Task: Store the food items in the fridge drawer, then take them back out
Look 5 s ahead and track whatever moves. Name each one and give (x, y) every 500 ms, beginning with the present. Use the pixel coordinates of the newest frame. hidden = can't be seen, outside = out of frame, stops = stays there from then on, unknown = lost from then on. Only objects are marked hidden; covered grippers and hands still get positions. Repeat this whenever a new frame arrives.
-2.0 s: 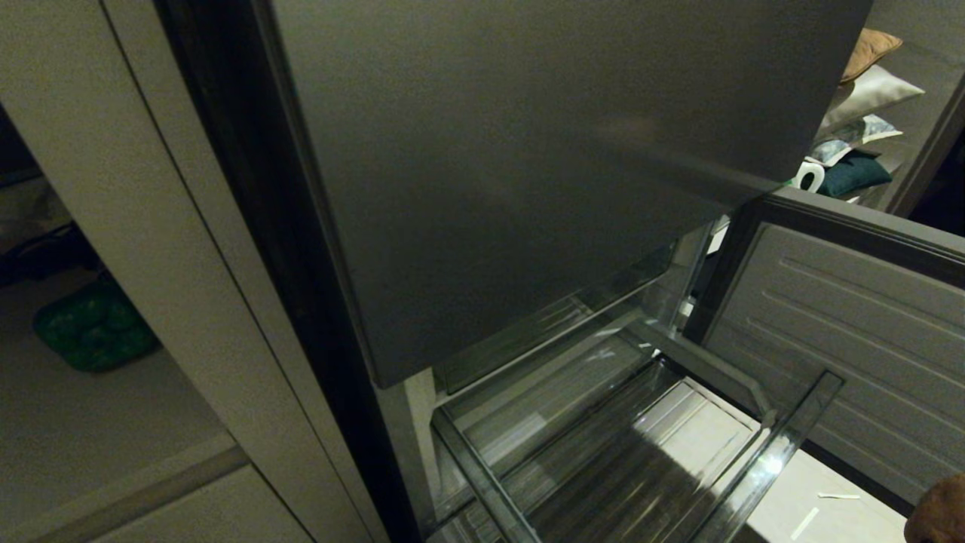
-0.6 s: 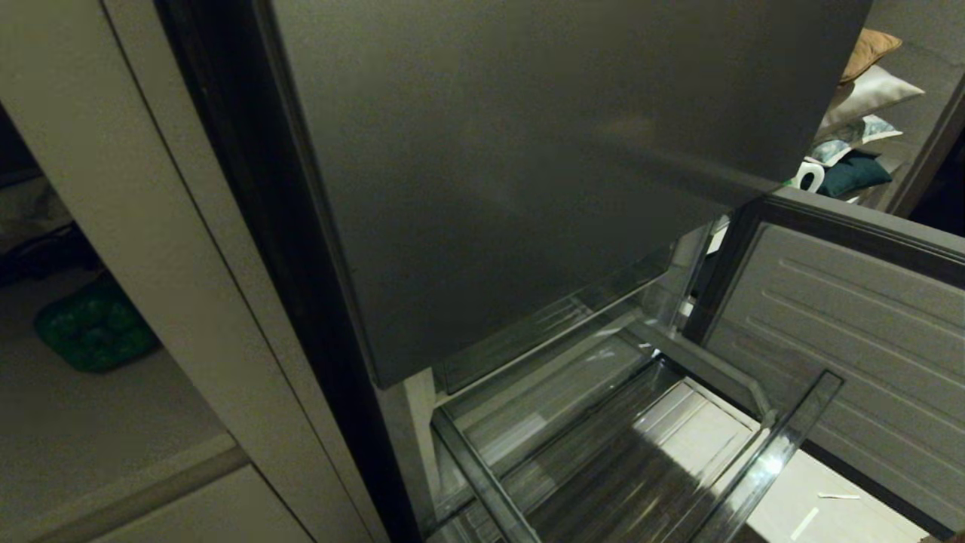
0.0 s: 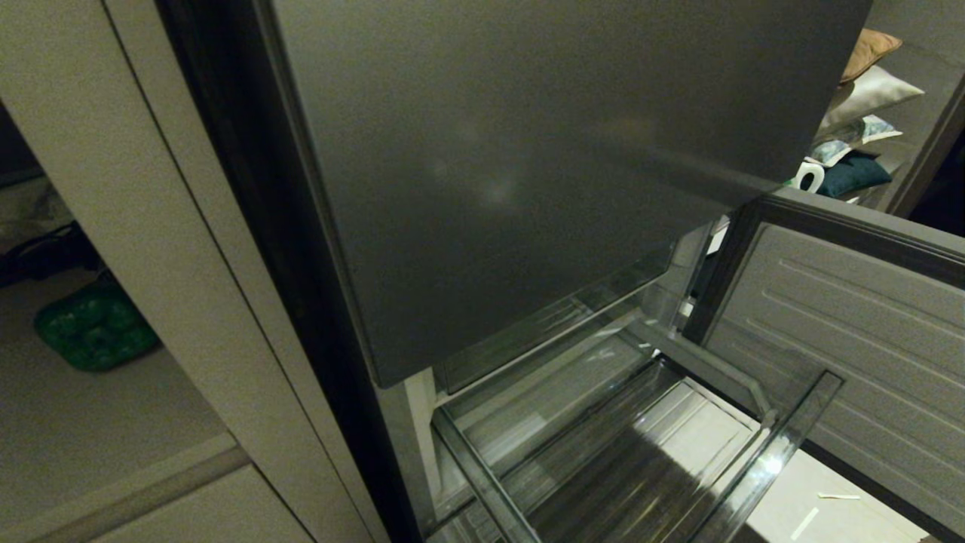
brown potato: hidden hidden hidden hidden hidden hidden hidden hidden (920, 523) (736, 536) (585, 427)
clear plastic fridge drawer: (629, 449) (628, 449) (623, 439) (611, 408) (655, 416) (768, 455) (866, 490) stops
gray fridge door with ribbed lining: (867, 359) (867, 359) (864, 354) (853, 330) (886, 352) (932, 377) hidden hidden hidden hidden hidden
robot's right gripper: outside outside outside outside outside outside outside outside outside outside (581, 431)

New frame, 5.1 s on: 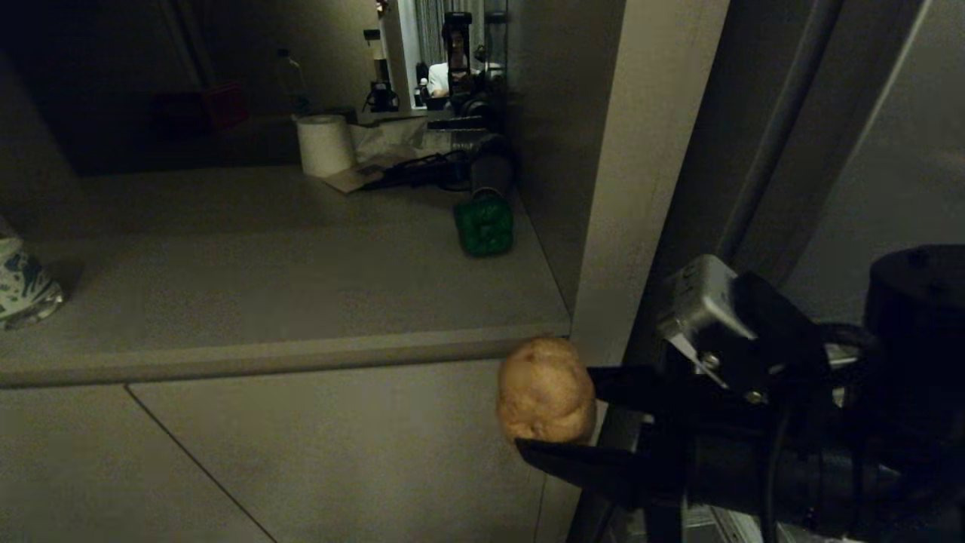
brown potato: (546, 395) (435, 290) (375, 231) (366, 229) (375, 244) (378, 248) (354, 236) (330, 211) (320, 202) (340, 208) (344, 212)
robot's right gripper: (553, 408) (438, 306) (381, 251) (368, 246) (377, 259) (378, 259) (380, 241) (380, 230) (411, 268) (574, 403) (752, 528)

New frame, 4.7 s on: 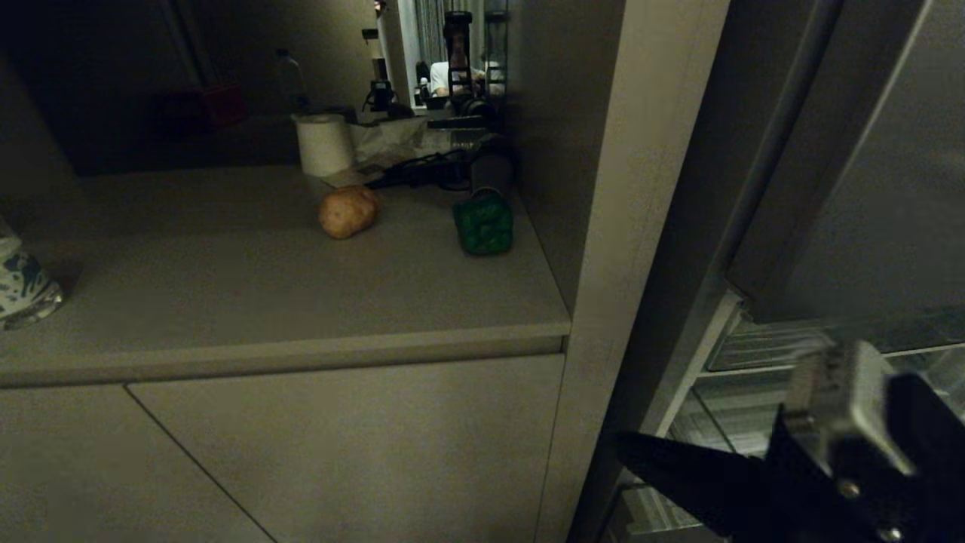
brown potato: (348, 211) (341, 213) (341, 213) (341, 213) (341, 213) (330, 215) (234, 236) (39, 288) hidden hidden hidden
clear plastic fridge drawer: (866, 490) (866, 490) (866, 490) (866, 490) (866, 490) (857, 487) (788, 462) (652, 418) (611, 409) stops
gray fridge door with ribbed lining: hidden hidden hidden hidden hidden hidden hidden (884, 351) (853, 332) stops
robot's right gripper: (638, 454) (801, 505) (954, 522) outside outside outside outside outside outside (880, 499) (811, 448)

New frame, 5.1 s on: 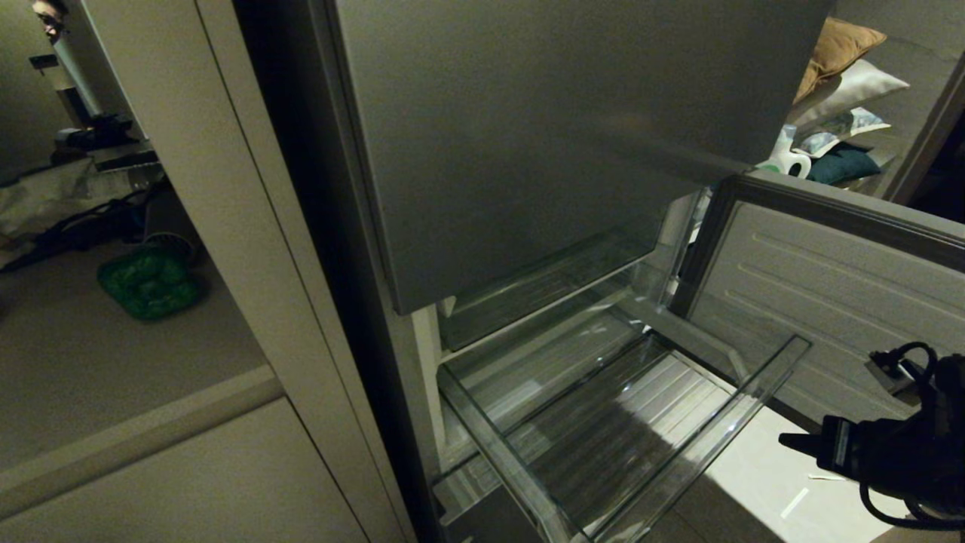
clear plastic fridge drawer: (611, 409) (603, 401) (576, 377) (562, 361) (548, 345) (535, 330) stops
robot's right gripper: (800, 442) (747, 410) (692, 370) (636, 332) (605, 308) (612, 316) (687, 349) (858, 401) outside outside outside

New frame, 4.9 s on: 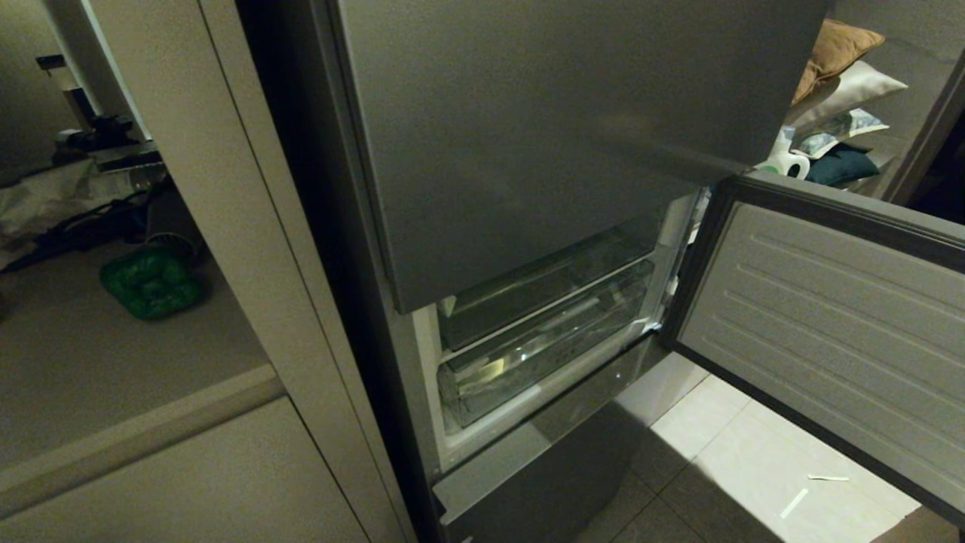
gray fridge door with ribbed lining: (853, 332) (853, 332) (853, 332) (853, 332) (853, 332) (853, 332) (852, 334) (847, 342) (839, 352) stops

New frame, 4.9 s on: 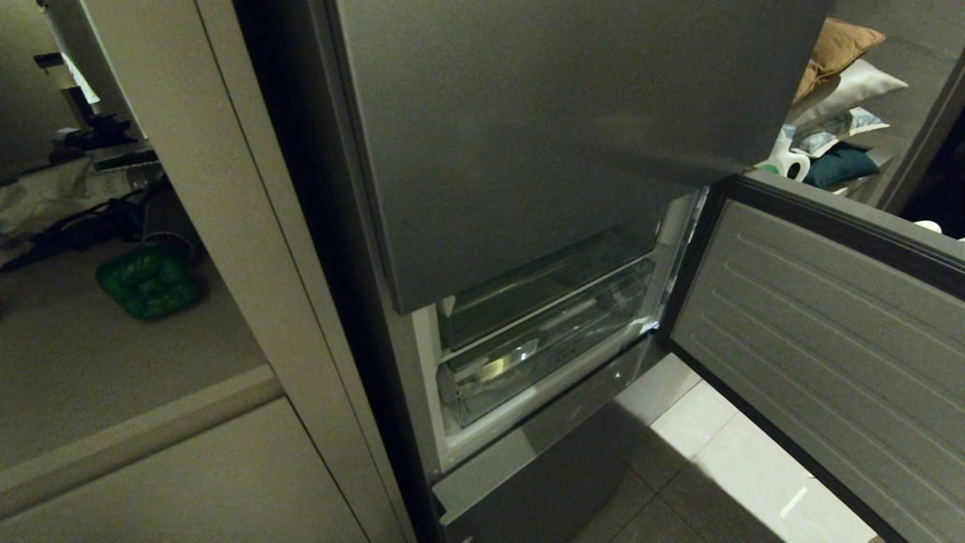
brown potato: hidden hidden hidden hidden hidden hidden hidden hidden (14, 279) (55, 254) (80, 238)
clear plastic fridge drawer: (535, 330) (535, 330) (535, 330) (535, 330) (535, 330) (535, 330) (535, 330) (535, 329) (534, 305) (534, 289) (534, 279)
gray fridge door with ribbed lining: (840, 357) (840, 357) (840, 357) (840, 357) (840, 357) (840, 357) (840, 357) (839, 356) (828, 335) (816, 315) (810, 303)

